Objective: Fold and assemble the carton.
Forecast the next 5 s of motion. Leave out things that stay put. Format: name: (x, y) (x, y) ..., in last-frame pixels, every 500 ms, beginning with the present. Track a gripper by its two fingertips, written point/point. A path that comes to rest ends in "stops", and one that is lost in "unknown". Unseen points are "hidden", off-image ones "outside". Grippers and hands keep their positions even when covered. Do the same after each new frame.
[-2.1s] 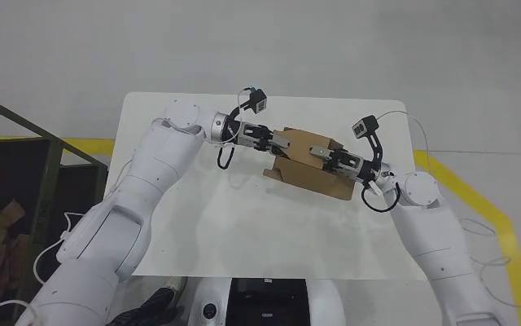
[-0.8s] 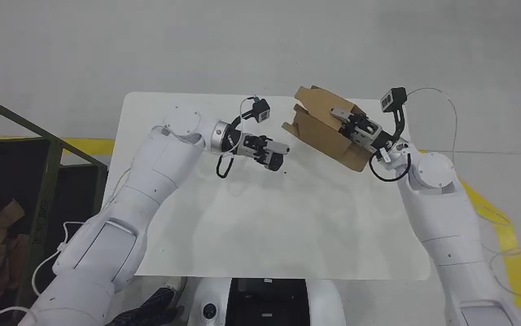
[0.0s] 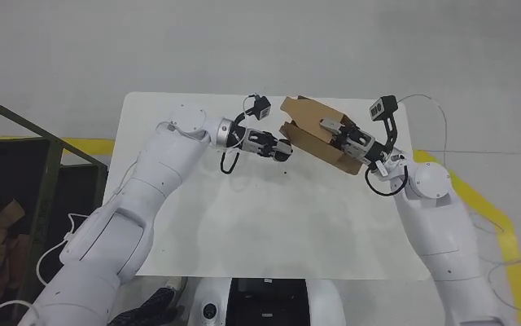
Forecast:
brown cardboard carton: (323, 134) (316, 135) (312, 138) (318, 139) (325, 140) (329, 144) (325, 157) (320, 170) (308, 183) (306, 175) (304, 172)
robot's left gripper: (292, 153)/(293, 151) (293, 150)/(293, 150) (294, 145)/(294, 145) (294, 143)/(295, 143) (291, 143)/(291, 143) (274, 137)/(274, 137) (265, 142)/(265, 141) (257, 151)/(261, 135) (262, 153)/(262, 135) (262, 158)/(261, 139) (266, 157)/(263, 137)
robot's right gripper: (320, 121)/(320, 121) (314, 130)/(314, 130) (307, 139)/(307, 139) (301, 144)/(301, 144) (311, 134)/(311, 134) (324, 142)/(323, 142) (318, 172)/(318, 172) (319, 171)/(319, 171) (304, 188)/(304, 188) (301, 175)/(300, 176) (297, 173)/(297, 173)

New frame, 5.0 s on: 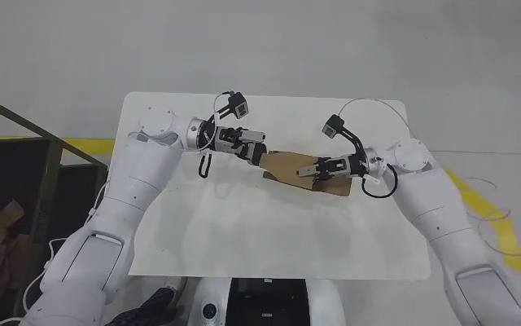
brown cardboard carton: (304, 172) (301, 174) (294, 175) (291, 178) (298, 177) (303, 174) (299, 177) (289, 189) (285, 189) (288, 182) (296, 170)
robot's left gripper: (266, 157)/(263, 137) (271, 155)/(266, 135) (278, 156)/(276, 137) (280, 157)/(280, 139) (270, 148)/(266, 129) (268, 153)/(264, 135) (269, 153)/(266, 134) (271, 153)/(268, 135) (275, 155)/(272, 137) (270, 150)/(266, 131) (271, 155)/(267, 137)
robot's right gripper: (297, 173)/(297, 173) (292, 174)/(292, 174) (283, 174)/(283, 174) (278, 177)/(278, 177) (290, 176)/(290, 176) (296, 170)/(296, 170) (291, 177)/(291, 177) (281, 191)/(281, 191) (275, 192)/(275, 192) (283, 180)/(283, 180) (289, 167)/(289, 167)

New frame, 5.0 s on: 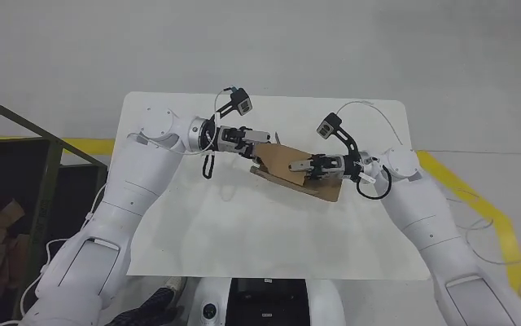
brown cardboard carton: (296, 170) (305, 155) (304, 147) (297, 141) (304, 146) (308, 155) (306, 163) (303, 171) (303, 169) stops
robot's left gripper: (271, 155)/(267, 137) (272, 158)/(268, 141) (275, 160)/(271, 142) (275, 159)/(271, 141) (273, 159)/(269, 141) (257, 160)/(253, 140) (265, 163)/(262, 143) (271, 158)/(267, 138) (277, 160)/(272, 139) (283, 162)/(278, 142) (284, 164)/(279, 143)
robot's right gripper: (289, 167)/(289, 167) (299, 148)/(299, 149) (298, 136)/(298, 137) (287, 140)/(287, 140) (295, 141)/(295, 142) (310, 154)/(309, 154) (302, 167)/(302, 167) (297, 170)/(297, 171) (297, 167)/(297, 167) (295, 167)/(295, 167) (298, 163)/(298, 163)

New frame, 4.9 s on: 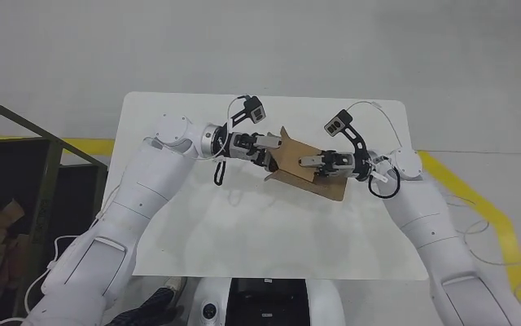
brown cardboard carton: (304, 165) (304, 171) (297, 182) (293, 185) (297, 177) (297, 176) (300, 172) (308, 164) (318, 152) (310, 161) (306, 170)
robot's left gripper: (284, 163)/(279, 143) (277, 157)/(272, 136) (270, 148)/(267, 128) (272, 147)/(267, 126) (274, 151)/(268, 130) (278, 152)/(272, 131) (275, 150)/(267, 130) (269, 156)/(261, 136) (272, 160)/(264, 140) (275, 158)/(269, 137) (276, 156)/(269, 137)
robot's right gripper: (299, 162)/(299, 162) (302, 163)/(302, 163) (291, 180)/(291, 180) (285, 184)/(284, 184) (288, 172)/(288, 173) (287, 170)/(287, 171) (292, 166)/(292, 167) (303, 155)/(303, 155) (309, 143)/(309, 144) (303, 155)/(303, 155) (298, 164)/(298, 164)

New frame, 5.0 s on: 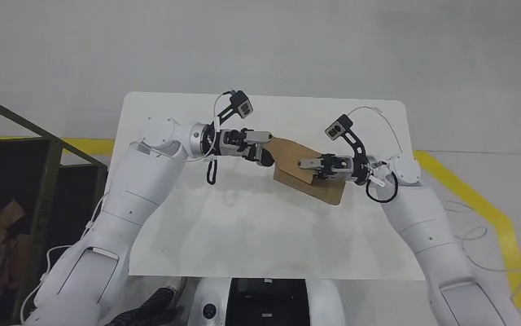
brown cardboard carton: (306, 170) (307, 172) (305, 175) (304, 177) (304, 179) (306, 181) (310, 186) (308, 185) stops
robot's left gripper: (276, 156)/(269, 137) (273, 157)/(268, 138) (275, 162)/(267, 144) (278, 168)/(271, 149) (281, 167)/(275, 147) (268, 157)/(257, 135) (266, 153)/(253, 133) (274, 159)/(273, 140) (273, 159)/(272, 140) (276, 163)/(276, 145) (277, 163)/(277, 146)
robot's right gripper: (298, 164)/(298, 164) (297, 166)/(297, 166) (295, 171)/(295, 171) (295, 171)/(294, 171) (295, 173)/(294, 174) (296, 175)/(296, 176) (298, 180)/(298, 181) (293, 180)/(293, 180) (296, 176)/(296, 177) stops

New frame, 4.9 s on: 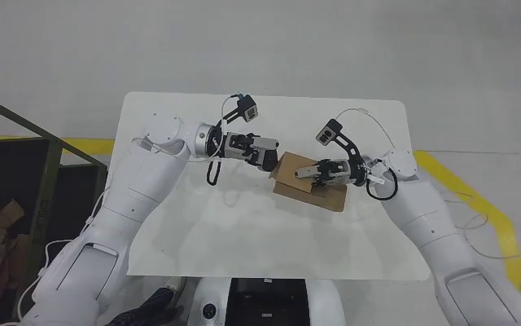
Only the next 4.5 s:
brown cardboard carton: (309, 181) (309, 181) (308, 181) (308, 181) (308, 181) (308, 180) (311, 184) (314, 188) (317, 191) (317, 191)
robot's left gripper: (276, 162)/(276, 145) (282, 166)/(283, 149) (285, 165)/(286, 148) (287, 164)/(288, 147) (289, 164)/(290, 147) (291, 163)/(292, 146) (287, 161)/(288, 143) (274, 158)/(274, 141) (265, 164)/(267, 155) (261, 152)/(266, 152)
robot's right gripper: (295, 174)/(295, 174) (296, 173)/(295, 173) (294, 174)/(293, 174) (293, 173)/(293, 173) (293, 171)/(293, 172) (293, 170)/(293, 170) (299, 166)/(299, 166) (300, 175)/(300, 176) (304, 187)/(303, 187) (303, 187)/(303, 187)

